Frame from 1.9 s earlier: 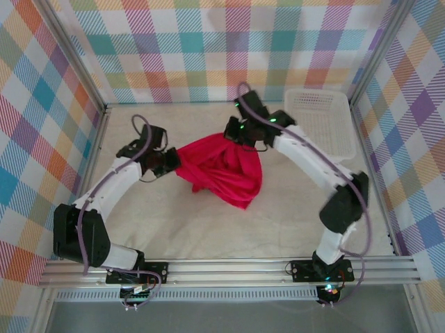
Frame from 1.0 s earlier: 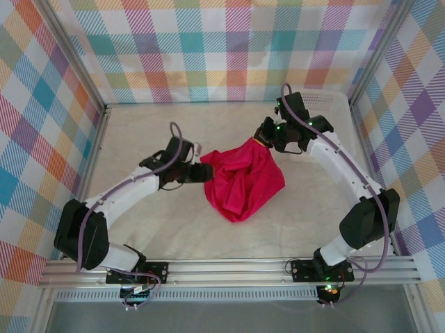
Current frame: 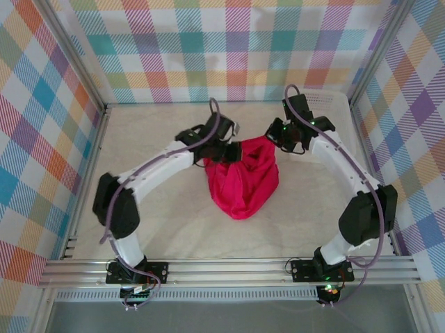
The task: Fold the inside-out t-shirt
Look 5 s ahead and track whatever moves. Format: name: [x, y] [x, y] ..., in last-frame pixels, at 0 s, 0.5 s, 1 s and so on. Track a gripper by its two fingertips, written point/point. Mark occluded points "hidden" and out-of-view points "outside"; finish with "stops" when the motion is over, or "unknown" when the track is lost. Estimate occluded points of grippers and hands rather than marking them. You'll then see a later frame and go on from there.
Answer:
red t-shirt: [243, 176] [209, 170] [218, 183] [222, 188] [222, 187] [222, 180] [222, 155] [238, 174] [238, 172] [231, 172] [220, 178]
robot's left gripper: [239, 156]/[239, 156] [186, 134]/[187, 134] [206, 144]/[206, 144] [204, 143]/[204, 143] [203, 146]/[203, 146] [197, 143]/[197, 143] [205, 110]/[205, 110] [180, 180]/[196, 178] [194, 185]/[194, 185] [136, 114]/[136, 114] [137, 110]/[137, 110]
robot's right gripper: [270, 137]/[270, 138] [271, 157]/[271, 158] [255, 160]/[264, 165] [234, 165]/[243, 170] [220, 167]/[228, 171] [228, 143]/[228, 143] [253, 108]/[253, 109] [278, 135]/[278, 135] [279, 132]/[280, 133] [300, 113]/[301, 113] [303, 108]/[304, 108]

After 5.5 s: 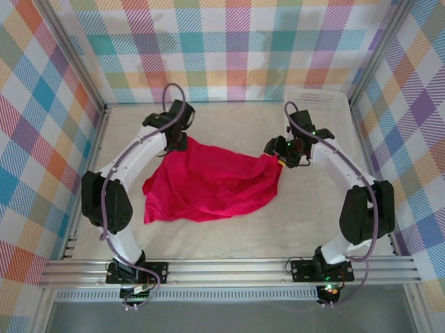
robot's left gripper: [165, 144]/[178, 145] [217, 171]/[230, 172] [234, 181]/[236, 181] [240, 157]/[240, 157] [238, 170]/[238, 170] [237, 167]/[237, 167] [224, 161]/[226, 161] [225, 170]/[225, 170] [222, 168]/[226, 166] [224, 183]/[226, 182] [216, 184]/[216, 184]
robot's right gripper: [267, 152]/[278, 160] [256, 183]/[268, 189] [264, 192]/[264, 193] [263, 205]/[264, 205] [254, 187]/[259, 190] [243, 181]/[243, 182] [254, 164]/[255, 164] [258, 176]/[262, 178] [239, 182]/[247, 185] [241, 170]/[242, 171] [260, 162]/[260, 162]

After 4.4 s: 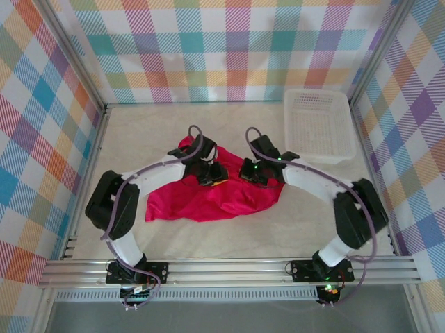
robot's left gripper: [222, 181]/[226, 179] [217, 183]/[217, 183] [210, 182]/[210, 181] [246, 183]/[256, 180] [254, 188]/[254, 188] [241, 175]/[241, 175] [247, 179]/[248, 179] [248, 178]/[248, 178] [247, 178]/[247, 178] [244, 179]/[245, 178] [240, 167]/[240, 167]
robot's right gripper: [241, 176]/[242, 176] [257, 159]/[258, 160] [265, 176]/[272, 179] [281, 181]/[287, 185] [267, 183]/[275, 189] [284, 177]/[284, 177] [280, 184]/[284, 187] [262, 188]/[263, 189] [255, 174]/[266, 179] [260, 175]/[261, 176] [263, 158]/[264, 158]

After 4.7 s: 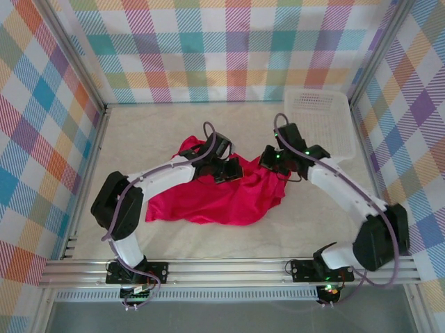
robot's left gripper: [241, 175]/[241, 175] [243, 165]/[243, 165] [244, 175]/[244, 175] [246, 174]/[246, 174] [244, 175]/[244, 175] [238, 165]/[239, 165] [167, 179]/[180, 173] [144, 191]/[154, 183] [146, 180]/[156, 172] [151, 177]/[151, 177] [139, 177]/[149, 168]
robot's right gripper: [262, 162]/[262, 162] [269, 157]/[269, 157] [278, 172]/[286, 179] [272, 183]/[280, 188] [272, 172]/[272, 172] [283, 156]/[283, 157] [288, 160]/[289, 161] [288, 159]/[289, 160] [286, 158]/[286, 158] [284, 156]/[285, 156] [284, 151]/[285, 151]

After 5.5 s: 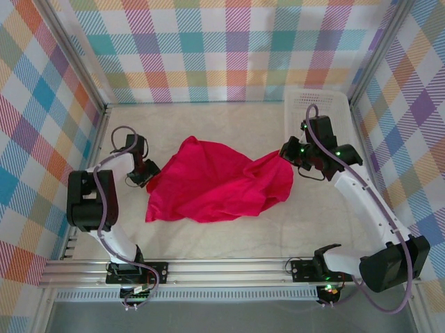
red t-shirt: [217, 182] [217, 182] [218, 182] [218, 182] [218, 156] [217, 141] [210, 163] [218, 178] stops
robot's left gripper: [147, 182]/[156, 175] [148, 180]/[148, 180] [144, 178]/[154, 167] [150, 191]/[158, 179] [151, 177]/[151, 177] [86, 102]/[86, 102] [112, 113]/[113, 112] [137, 156]/[151, 146] [149, 211]/[163, 200] [155, 203]/[155, 203] [131, 152]/[131, 152]
robot's right gripper: [283, 152]/[283, 152] [284, 150]/[284, 150] [285, 143]/[285, 143] [284, 144]/[285, 144] [284, 141]/[285, 141] [323, 100]/[323, 100] [320, 89]/[321, 89] [264, 128]/[275, 132] [251, 201]/[265, 202] [252, 213]/[255, 213] [269, 183]/[269, 183]

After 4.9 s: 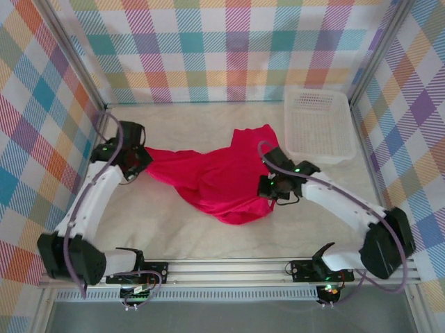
red t-shirt: [221, 176] [196, 173] [200, 173] [201, 173] [202, 170] [203, 169] [203, 168] [202, 167] [202, 167] [203, 171] [204, 171]
robot's left gripper: [140, 165]/[140, 165] [130, 123]/[130, 123] [173, 157]/[190, 154] [217, 199]/[232, 203] [223, 189]/[223, 189] [217, 170]/[218, 170] [219, 178]/[219, 178] [213, 175]/[213, 175] [216, 166]/[216, 166] [214, 184]/[214, 184] [213, 184]/[213, 184]
robot's right gripper: [263, 193]/[264, 193] [282, 169]/[282, 169] [269, 161]/[269, 162] [270, 156]/[270, 156] [272, 156]/[272, 156] [268, 153]/[271, 154] [241, 184]/[246, 185] [235, 176]/[235, 176] [229, 195]/[230, 195] [231, 169]/[243, 170] [239, 190]/[239, 190]

